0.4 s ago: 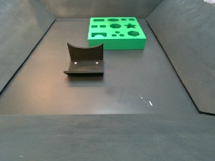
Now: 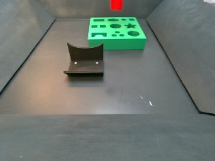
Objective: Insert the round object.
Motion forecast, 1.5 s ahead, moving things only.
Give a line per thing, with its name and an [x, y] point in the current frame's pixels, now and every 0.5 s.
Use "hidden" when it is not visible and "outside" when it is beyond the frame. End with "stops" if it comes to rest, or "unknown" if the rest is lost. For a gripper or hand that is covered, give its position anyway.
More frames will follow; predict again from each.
red cylinder peg: [117, 5] [120, 13] [118, 14] [115, 14]

